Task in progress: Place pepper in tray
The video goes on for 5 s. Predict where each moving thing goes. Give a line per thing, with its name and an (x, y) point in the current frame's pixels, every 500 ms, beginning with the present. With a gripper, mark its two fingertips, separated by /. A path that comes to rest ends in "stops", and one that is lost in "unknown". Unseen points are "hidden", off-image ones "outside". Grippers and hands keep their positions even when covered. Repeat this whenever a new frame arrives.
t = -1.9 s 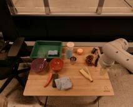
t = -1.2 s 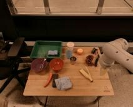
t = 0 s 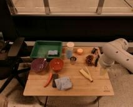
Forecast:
robot's right gripper: (102, 76)/(99, 63) (102, 75)/(98, 63) (91, 74)/(84, 62) (85, 74)/(77, 62) (80, 73)/(71, 62) (64, 73)/(55, 62) (59, 74)/(50, 64) (57, 73)/(47, 64) (50, 77)/(41, 69) (49, 80)/(39, 72) (49, 81)/(40, 74)

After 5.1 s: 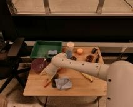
red chili pepper: (49, 80) (49, 80) (49, 81) (49, 75) (49, 69) (50, 65) (52, 62) (53, 58) (53, 54) (53, 51) (52, 48)
black rectangular block: (55, 81) (55, 81) (61, 79) stops
grey cloth: (64, 83) (64, 83) (68, 83) stops
robot's right gripper: (50, 81)/(41, 74) (52, 82)/(44, 75) (52, 81)/(47, 77) (50, 78)/(50, 78) (51, 71)/(51, 71) (53, 63)/(53, 62) (54, 63)/(54, 62) (56, 57)/(56, 56) (56, 54)/(55, 53) (56, 53)/(56, 52) (55, 47)/(55, 46)

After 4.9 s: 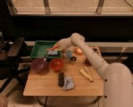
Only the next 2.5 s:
red chili pepper: (53, 48) (50, 45) (48, 44) (45, 45) (45, 46) (44, 46)
robot's right gripper: (56, 48)/(55, 47) (52, 44)/(52, 43) (52, 43)/(51, 43) (48, 43)/(48, 42) (49, 46)/(47, 43) (49, 49)/(43, 41)

